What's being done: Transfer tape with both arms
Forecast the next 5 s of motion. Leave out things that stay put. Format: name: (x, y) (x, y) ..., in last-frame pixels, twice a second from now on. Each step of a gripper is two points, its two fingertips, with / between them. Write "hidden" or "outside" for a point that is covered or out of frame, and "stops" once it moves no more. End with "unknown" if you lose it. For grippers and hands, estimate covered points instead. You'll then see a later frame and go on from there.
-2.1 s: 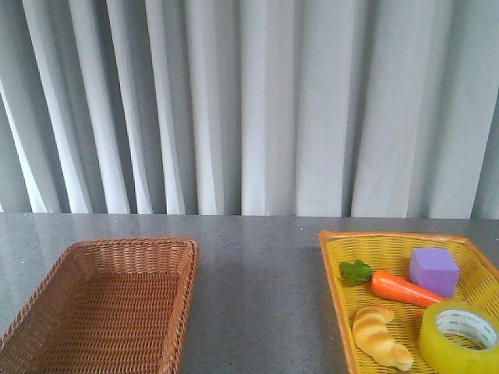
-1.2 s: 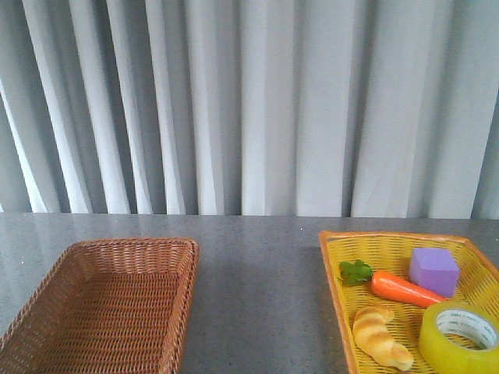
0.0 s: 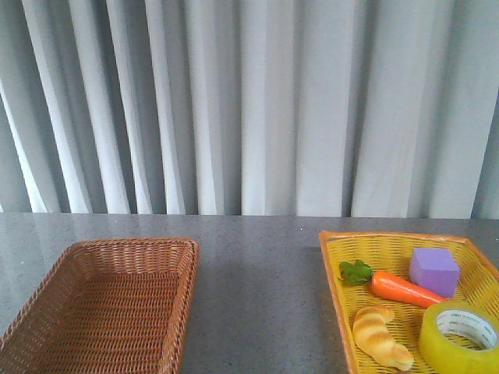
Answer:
yellow tape roll: (462, 340) (462, 340) (462, 340) (462, 340) (462, 340) (462, 340) (462, 340) (462, 340) (463, 342) (459, 318) (402, 270)
robot's left gripper: outside outside outside outside outside/(12, 359) (56, 369)/outside stops
robot's right gripper: outside outside outside outside outside outside outside (488, 339)/outside (494, 343)/outside outside (454, 258)/(467, 258)

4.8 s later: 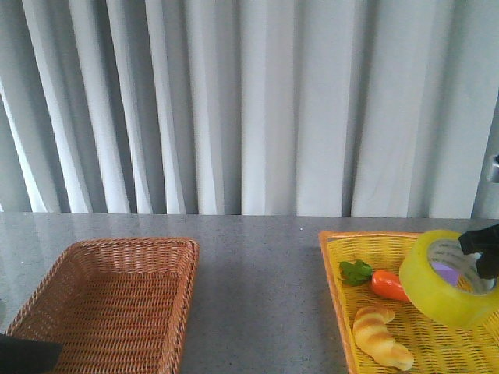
yellow tape roll: (450, 279) (329, 257) (319, 286) (309, 315) (301, 338) (304, 339) (305, 340) (305, 340) (305, 340) (305, 340) (302, 329)
robot's left gripper: (56, 369)/outside (56, 369)/outside (56, 368)/outside (56, 368)/outside (56, 368)/outside (56, 368)/outside (56, 368)/outside (73, 343)/outside (190, 286)/(220, 317) (266, 283)/(289, 306) (273, 314)/(296, 332)
robot's right gripper: (486, 273)/outside (351, 243)/(362, 240) (286, 309)/(296, 303) (284, 313)/(296, 305) (291, 278)/(314, 266) (458, 267)/(489, 261) outside outside stops

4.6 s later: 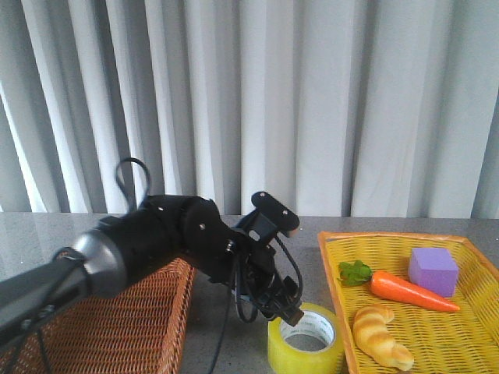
yellow tape roll: (305, 340) (301, 327) (297, 314) (283, 287) (142, 247) (114, 306) (114, 317) (114, 321) stops
robot's left gripper: (271, 285)/(293, 307) (275, 318)/(297, 334) (281, 321)/(292, 330) (259, 258)/(270, 266) (117, 224)/(129, 228) (89, 289)/(101, 293) (84, 293)/(107, 300) (29, 242)/(66, 253) outside outside outside

